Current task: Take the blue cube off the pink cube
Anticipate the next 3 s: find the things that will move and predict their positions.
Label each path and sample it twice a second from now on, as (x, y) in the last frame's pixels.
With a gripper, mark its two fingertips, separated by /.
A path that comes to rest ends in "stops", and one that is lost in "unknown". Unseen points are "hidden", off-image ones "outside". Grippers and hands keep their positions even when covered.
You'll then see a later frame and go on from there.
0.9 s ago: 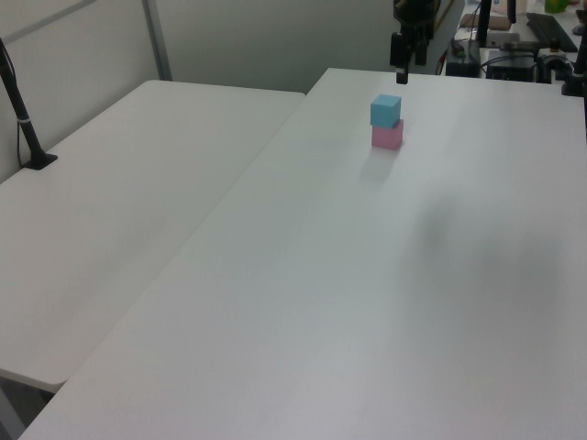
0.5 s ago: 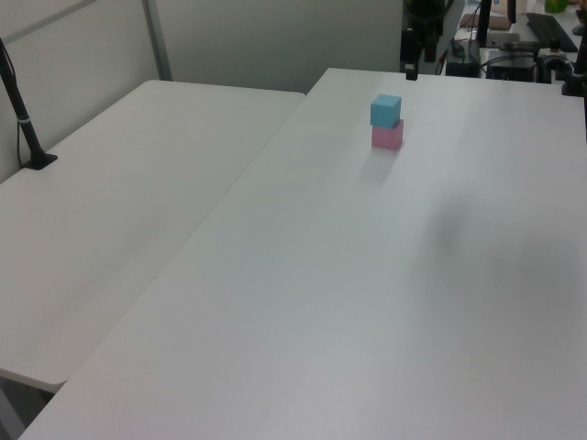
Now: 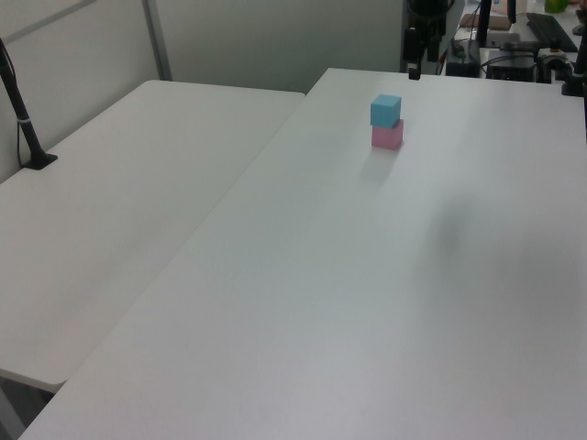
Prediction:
blue cube: (385, 111) (385, 111) (385, 111) (385, 112) (374, 109) (353, 160) (347, 197)
gripper: (432, 63)/(415, 80) (428, 58)/(416, 76) (413, 82)/(400, 100) (402, 100)/(386, 118) (390, 99)/(381, 111) (358, 152)/(352, 165) (358, 182)/(350, 203)

